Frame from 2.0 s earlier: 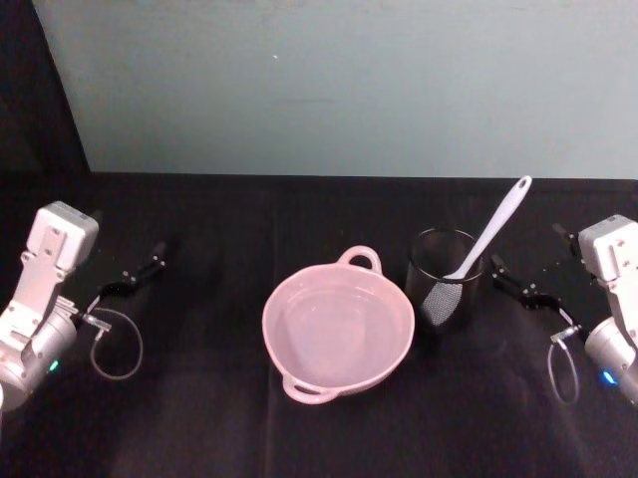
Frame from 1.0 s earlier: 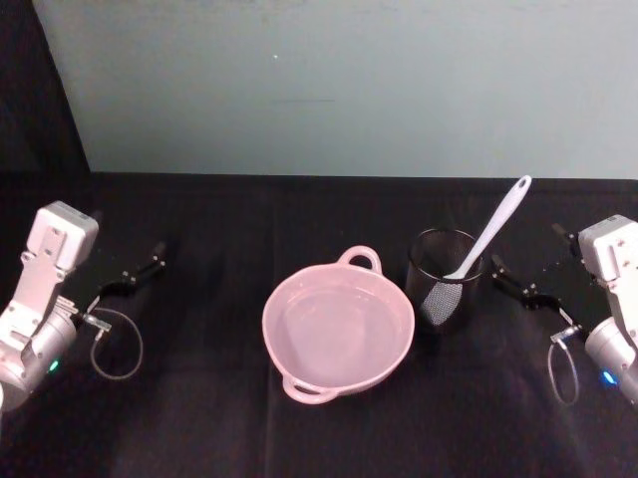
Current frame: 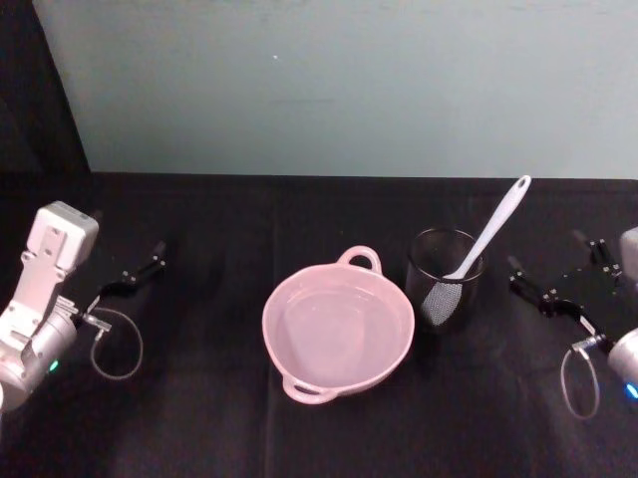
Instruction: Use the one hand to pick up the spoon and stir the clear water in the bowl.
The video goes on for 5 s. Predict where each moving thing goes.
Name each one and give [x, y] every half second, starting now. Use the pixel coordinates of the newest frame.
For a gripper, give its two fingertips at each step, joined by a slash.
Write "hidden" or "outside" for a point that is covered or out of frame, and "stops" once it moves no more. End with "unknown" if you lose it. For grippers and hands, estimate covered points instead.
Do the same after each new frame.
light grey spatula spoon: [473, 256] [473, 256] [473, 256] [473, 256] [473, 256] [473, 247] [469, 225] [464, 203] [461, 184] [460, 176] [460, 176]
robot's right gripper: [513, 267]/[573, 240] [509, 234]/[567, 222] [496, 201]/[546, 204] [498, 194]/[538, 204] [505, 192]/[526, 198] [511, 198]/[518, 199] [495, 172]/[503, 171] [470, 142]/[478, 138] [467, 112]/[475, 108] [464, 107]/[471, 103] [465, 107]/[472, 103]

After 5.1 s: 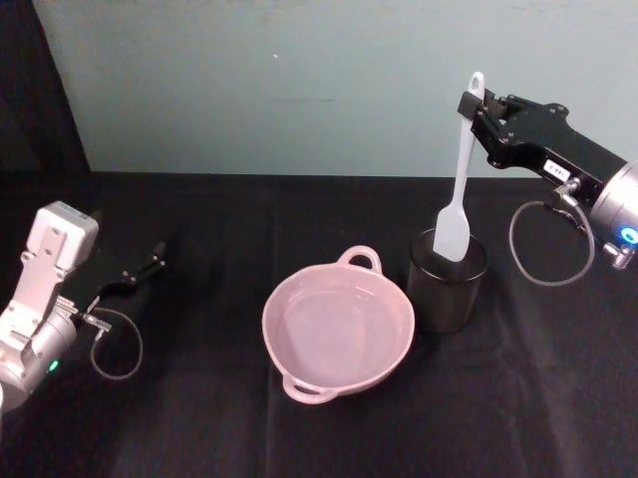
light grey spatula spoon: [461, 176] [418, 201] [341, 243] [310, 270] [314, 291] [325, 258] [355, 260] [339, 281] [316, 273] [343, 253] [349, 263]
robot's right gripper: [465, 107]/[473, 103] [412, 112]/[419, 107] [314, 178]/[319, 171] [296, 214]/[300, 207] [301, 238]/[306, 231] [312, 207]/[316, 201] [356, 200]/[361, 194] [330, 233]/[334, 227] [297, 220]/[302, 214] [346, 188]/[352, 183] [351, 207]/[357, 202]

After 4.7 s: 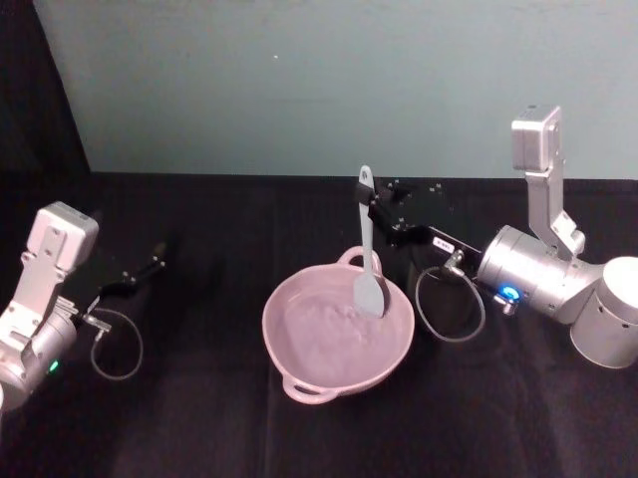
light grey spatula spoon: [368, 250] [333, 275] [336, 277] [340, 278] [343, 280] [333, 268] [332, 259] [353, 265] [311, 279] [324, 263] [362, 264]
robot's right gripper: [359, 193]/[365, 188] [328, 216]/[333, 211] [313, 202]/[318, 197] [360, 172]/[365, 169] [331, 225]/[337, 220] [293, 226]/[298, 221] [335, 192]/[341, 189] [358, 207]/[364, 203] [304, 226]/[309, 222] [307, 202]/[313, 198] [364, 200]/[370, 196]

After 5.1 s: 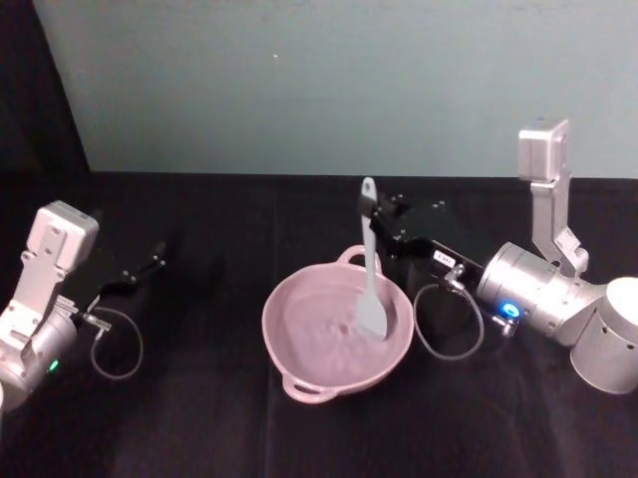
light grey spatula spoon: [371, 266] [326, 308] [317, 271] [337, 250] [333, 268] [323, 269] [328, 246] [325, 265] [314, 277] [320, 261] [403, 175]
robot's right gripper: [362, 208]/[368, 203] [294, 250]/[300, 244] [279, 214]/[284, 209] [322, 182]/[328, 178] [327, 208]/[333, 202] [271, 224]/[276, 219] [314, 183]/[320, 179] [334, 200]/[340, 196] [297, 214]/[303, 209] [305, 197]/[311, 192] [409, 103]/[416, 99]

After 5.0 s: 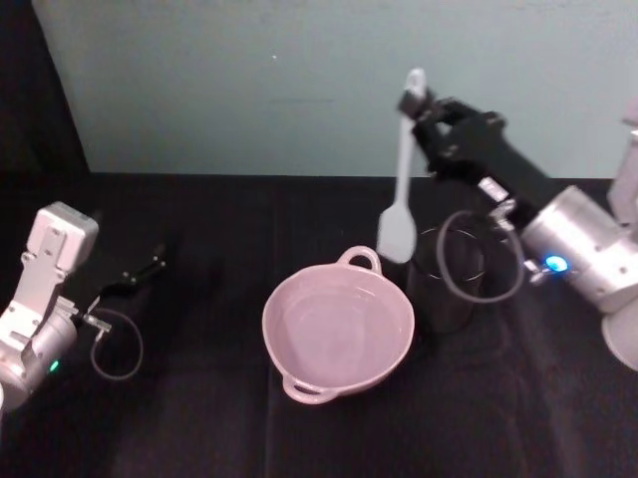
light grey spatula spoon: [403, 175] [422, 192] [441, 208] [457, 225] [457, 243] [460, 252] stops
robot's right gripper: [409, 103]/[416, 99] [476, 97]/[484, 93] [471, 130]/[478, 127] [472, 164]/[478, 163] [471, 188]/[477, 188] [482, 197]/[504, 199] [481, 221]/[522, 223] [532, 252]/[588, 238] [537, 248]/[596, 231] [527, 261]/[585, 240] [527, 259]/[586, 240]

